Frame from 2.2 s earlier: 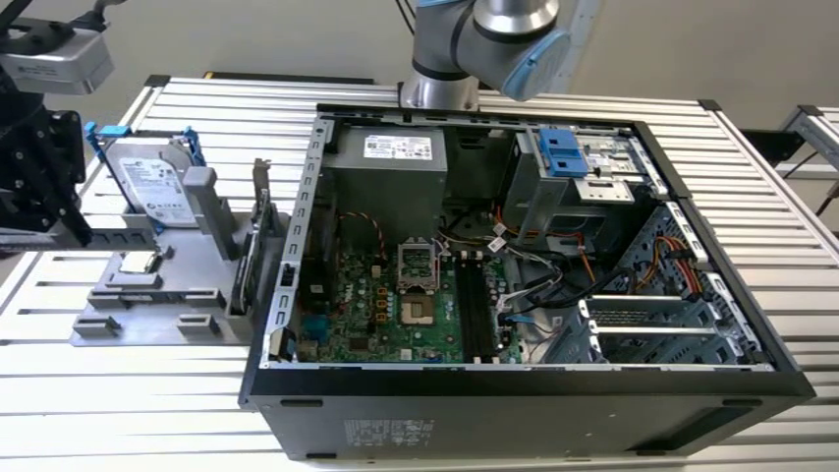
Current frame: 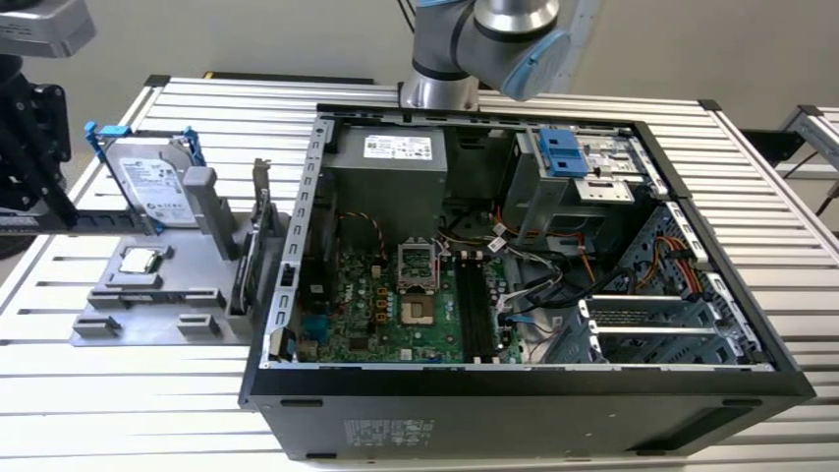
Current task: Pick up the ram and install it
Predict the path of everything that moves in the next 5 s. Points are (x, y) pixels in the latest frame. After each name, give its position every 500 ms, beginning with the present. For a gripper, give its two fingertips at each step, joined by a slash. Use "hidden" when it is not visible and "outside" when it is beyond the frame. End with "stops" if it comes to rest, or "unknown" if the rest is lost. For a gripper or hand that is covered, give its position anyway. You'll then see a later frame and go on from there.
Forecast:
RAM stick: (54, 223) (50, 219) (47, 214) (44, 210) (41, 206) (37, 201) (34, 198) (33, 196) (34, 195) (39, 195) (43, 195)
gripper: (56, 229)/(62, 222) (53, 225)/(59, 217) (49, 221)/(55, 213) (45, 216)/(51, 208) (42, 212)/(48, 204) (39, 208)/(45, 200) (35, 205)/(42, 197) (35, 203)/(42, 195) (35, 202)/(42, 194) (38, 202)/(45, 194) (44, 202)/(50, 194)

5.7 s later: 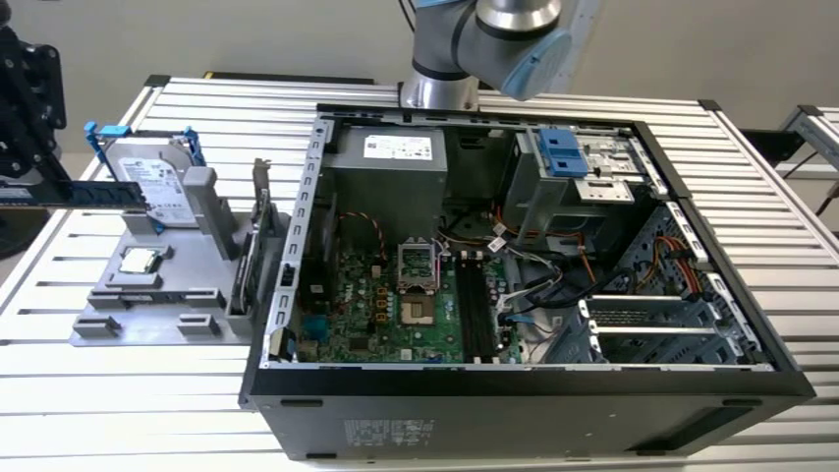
RAM stick: (48, 195) (54, 195) (60, 195) (65, 195) (70, 195) (74, 195) (78, 195) (82, 195) (85, 195) stops
gripper: (52, 202)/(59, 194) (57, 202)/(63, 194) (62, 202)/(68, 194) (67, 202)/(73, 194) (71, 202)/(77, 194) (76, 202)/(82, 194) (80, 202)/(86, 194) (84, 202)/(90, 194) (88, 202)/(94, 194) (92, 202)/(97, 194) (95, 203)/(101, 195)

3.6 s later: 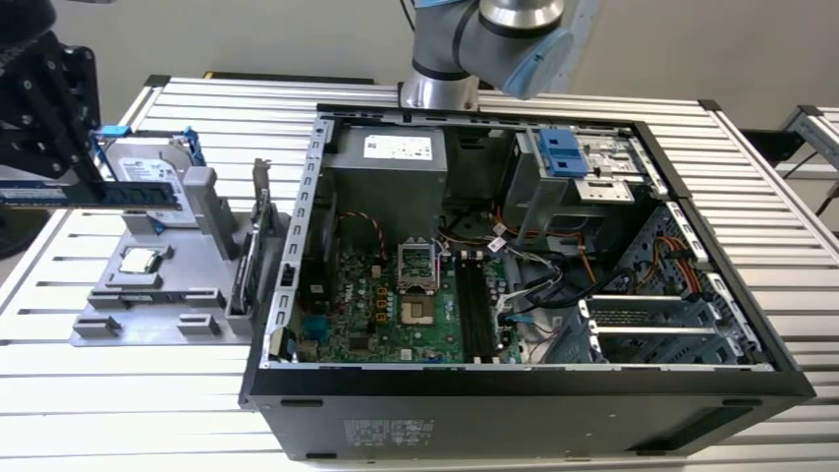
RAM stick: (83, 195) (86, 195) (89, 195) (92, 195) (96, 195) (99, 195) (103, 195) (107, 195) (110, 195) (114, 195) (117, 195)
gripper: (85, 202)/(91, 194) (89, 202)/(94, 194) (93, 202)/(98, 194) (96, 203)/(102, 195) (100, 203)/(105, 195) (103, 203)/(109, 195) (107, 203)/(112, 195) (111, 203)/(116, 195) (114, 203)/(119, 195) (117, 203)/(123, 195) (121, 203)/(126, 195)

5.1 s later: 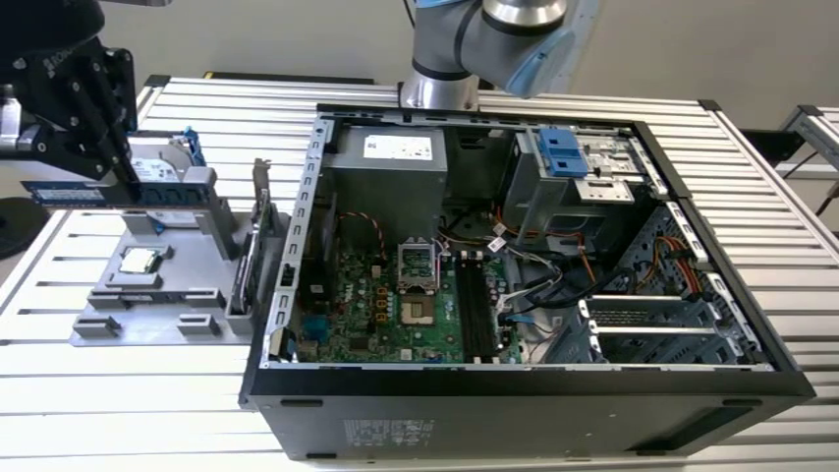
RAM stick: (118, 195) (121, 195) (123, 195) (126, 196) (129, 196) (133, 196) (136, 197) (139, 197) (142, 197) (146, 197) (150, 197)
gripper: (121, 203)/(126, 195) (125, 203)/(130, 195) (128, 204)/(133, 196) (131, 204)/(136, 196) (134, 204)/(139, 196) (137, 204)/(142, 196) (140, 204)/(145, 196) (143, 204)/(148, 196) (146, 204)/(151, 196) (150, 204)/(154, 197) (153, 205)/(158, 197)

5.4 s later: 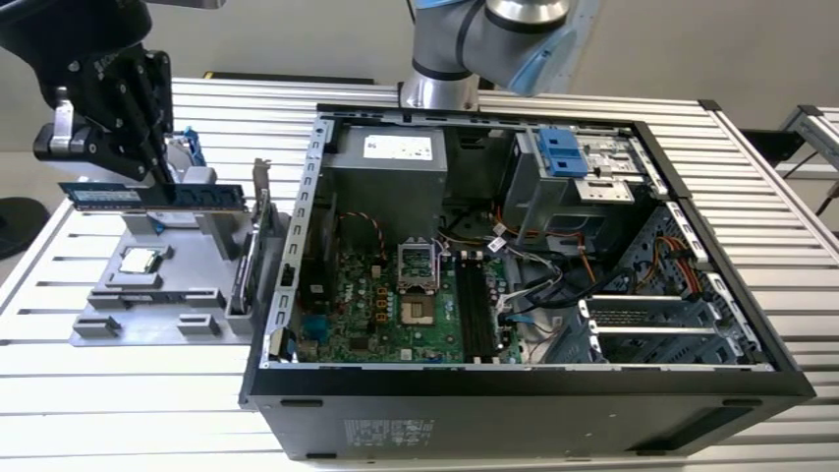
RAM stick: (153, 197) (157, 197) (160, 197) (166, 197) (176, 197) (186, 198) (195, 198) (208, 198) (220, 198) (231, 198) (243, 198)
gripper: (156, 205)/(161, 197) (161, 205)/(165, 197) (164, 205)/(169, 197) (169, 205)/(173, 197) (178, 205)/(182, 197) (190, 205)/(193, 198) (200, 206)/(204, 198) (212, 206)/(215, 198) (223, 206)/(227, 198) (235, 206)/(238, 198) (246, 206)/(249, 199)

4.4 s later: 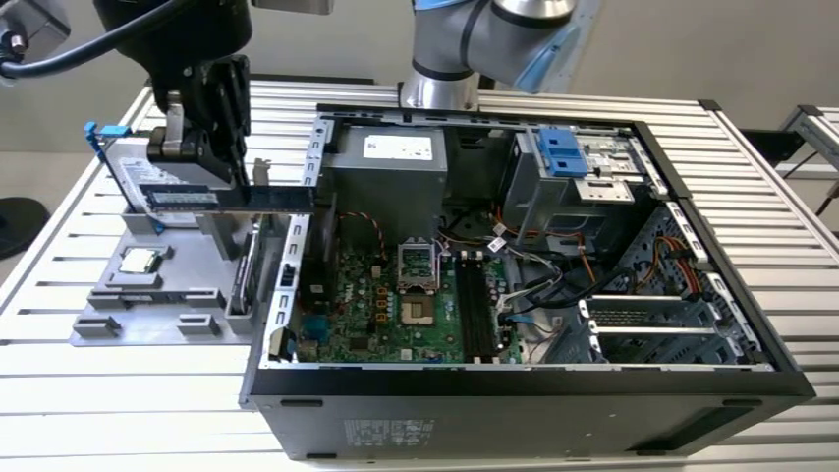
RAM stick: (228, 198) (240, 198) (252, 199) (264, 199) (276, 199) (286, 199) (298, 200) (310, 200) (322, 200) (334, 200) (345, 201)
gripper: (232, 206)/(235, 198) (244, 206)/(246, 199) (255, 206)/(258, 199) (267, 207)/(269, 199) (278, 207)/(281, 199) (290, 207)/(292, 199) (301, 207)/(303, 199) (313, 207)/(315, 199) (326, 207)/(327, 200) (338, 207)/(339, 200) (349, 208)/(350, 200)

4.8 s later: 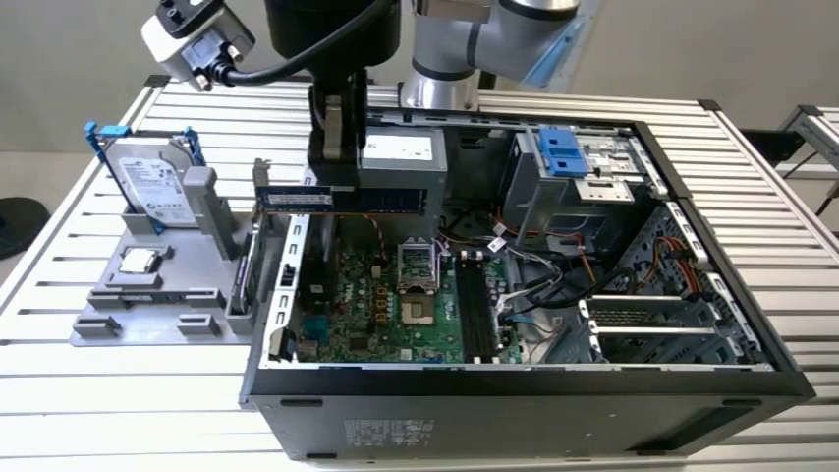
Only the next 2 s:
RAM stick: (341, 201) (350, 201) (360, 201) (370, 201) (378, 201)
gripper: (345, 208)/(346, 200) (355, 208)/(356, 200) (365, 208)/(366, 200) (375, 208)/(375, 200) (385, 208)/(385, 200)

